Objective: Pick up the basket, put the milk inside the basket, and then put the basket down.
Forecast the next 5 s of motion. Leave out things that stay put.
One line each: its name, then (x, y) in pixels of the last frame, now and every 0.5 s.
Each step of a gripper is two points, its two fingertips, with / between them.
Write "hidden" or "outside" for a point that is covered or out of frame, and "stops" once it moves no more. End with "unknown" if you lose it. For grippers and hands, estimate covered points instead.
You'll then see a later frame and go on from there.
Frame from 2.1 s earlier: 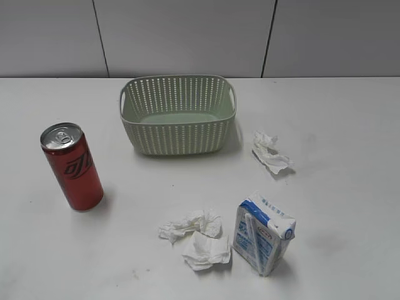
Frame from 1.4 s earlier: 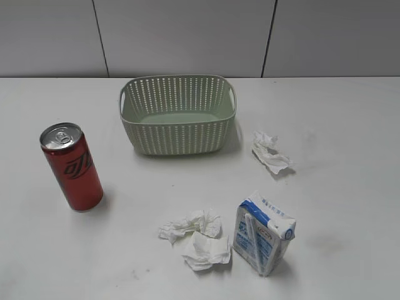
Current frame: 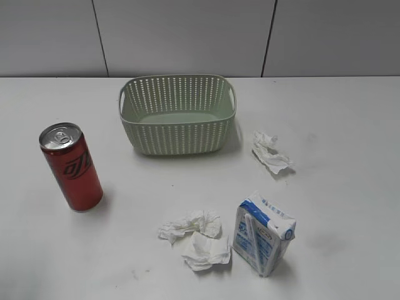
green plastic basket: (178, 115) (178, 115) (178, 115) (178, 115) (178, 115) (178, 115) (179, 104) (185, 54) (175, 94) (176, 115) (177, 119)
robot's left gripper: outside outside (49, 58)/(84, 56) (102, 85)/(132, 82) (114, 115)/(141, 112) (125, 120)/(137, 119) (130, 112)/(130, 112) (123, 47)/(124, 47) (103, 97)/(104, 97) (113, 119)/(113, 119) (117, 128)/(117, 127)
robot's right gripper: outside outside outside outside outside outside outside outside outside outside (346, 216)/(371, 189)

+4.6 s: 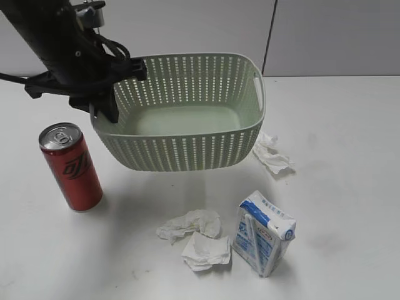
green plastic basket: (179, 112) (175, 121) (174, 129) (173, 136) (173, 143) (180, 143) (189, 137) (199, 131) (202, 130) (202, 132) (202, 138)
blue and white milk carton: (264, 234) (264, 234) (264, 234) (264, 234) (265, 233) (260, 199) (250, 142) (240, 86) (226, 102) (225, 118) (225, 128)
robot's left gripper: (114, 119)/(115, 119) (116, 127)/(116, 127) (114, 135)/(115, 135) (113, 133)/(113, 133) (117, 146)/(117, 146) (120, 147)/(120, 147) (127, 126)/(128, 126) (137, 127)/(138, 127) (143, 132)/(143, 132) (142, 132)/(143, 132) (140, 136)/(140, 136)
robot's right gripper: outside (309, 208)/(333, 180) (255, 223)/(279, 192) (248, 230)/(271, 200) (247, 237)/(265, 214) (259, 223)/(272, 210) (286, 134)/(303, 122) (227, 52)/(245, 43) (208, 104)/(221, 94) (205, 112)/(218, 101) (202, 121)/(226, 99)

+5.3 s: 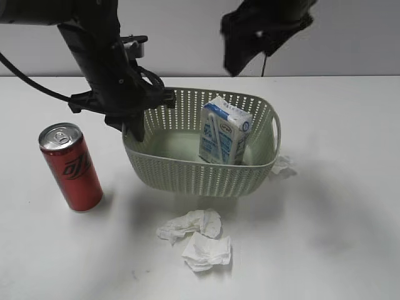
green plastic basket: (201, 142) (205, 141) (212, 128) stops
blue and white milk carton: (225, 133) (229, 131) (233, 118) (227, 118) stops
robot's left gripper: (142, 138)/(142, 138) (145, 139)/(146, 139) (154, 132)/(155, 132) (156, 127)/(157, 127) (158, 129)/(159, 129) (153, 129)/(172, 126) (120, 59)/(156, 51) (3, 32)/(44, 31) outside outside outside
robot's right gripper: (224, 76)/(253, 58) (372, 52)/outside outside outside stops

